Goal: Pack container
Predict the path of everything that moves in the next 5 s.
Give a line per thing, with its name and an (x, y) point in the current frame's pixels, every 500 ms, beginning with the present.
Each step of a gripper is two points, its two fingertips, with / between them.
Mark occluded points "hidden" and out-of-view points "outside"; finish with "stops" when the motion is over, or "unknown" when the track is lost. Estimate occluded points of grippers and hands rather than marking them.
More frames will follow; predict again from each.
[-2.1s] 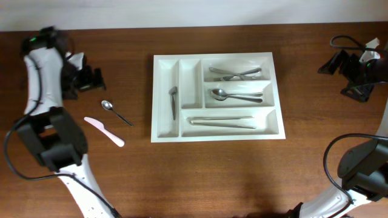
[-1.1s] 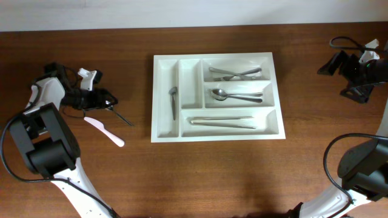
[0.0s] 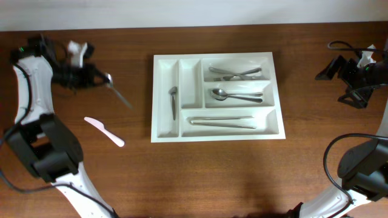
small metal teaspoon: (118, 90) (156, 89) (164, 107) stops
pale pink plastic knife: (104, 131) (104, 131) (104, 131) (104, 131) (104, 131) (104, 131) (104, 131) (107, 130) (105, 113) (126, 83) (184, 76)
robot's left gripper: (109, 78)/(109, 78) (157, 68)/(157, 68) (157, 85)/(172, 94) (94, 69)/(124, 72) (56, 91)/(90, 82) (85, 131)/(105, 112) (91, 138)/(107, 122) (105, 133)/(113, 126) (108, 132)/(109, 131) (113, 70)/(115, 69) (205, 83)/(205, 85)

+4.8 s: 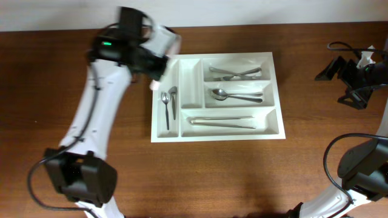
pale pink plastic knife: (165, 62) (212, 97) (193, 83) (179, 73) (184, 82) (190, 88) stops
robot's left gripper: (171, 66)/(172, 67) (214, 96)/(214, 98) (183, 68)/(185, 68) (179, 70)/(181, 70) (180, 82)/(186, 81) (145, 48)/(175, 45) (74, 42)/(114, 39) (29, 59)/(80, 53) stops
robot's right gripper: (315, 79)/(337, 99) (316, 78)/(337, 99) (316, 78)/(337, 98) (314, 77)/(335, 97) (310, 76)/(332, 96) (301, 58)/(318, 74) (290, 22)/(322, 21) (309, 43)/(351, 34) (308, 42)/(350, 33) (315, 41)/(360, 34) (351, 78)/outside

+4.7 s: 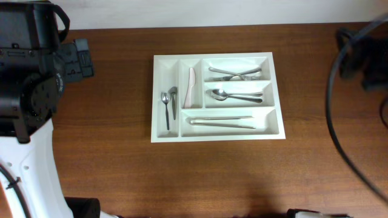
robot's left gripper: (29, 59)/(80, 53) (29, 60)/(79, 53) (29, 60)/(79, 53) (29, 60)/(79, 53) (29, 60)/(79, 53) (29, 60)/(79, 53) (24, 54)/(76, 46) (51, 67)/(98, 61) (86, 138)/(122, 134) (97, 149)/(129, 145) (100, 151)/(131, 147)
robot's right gripper: (340, 33)/outside (323, 116)/(374, 113) (281, 151)/(314, 149) (272, 153)/(302, 152) stops

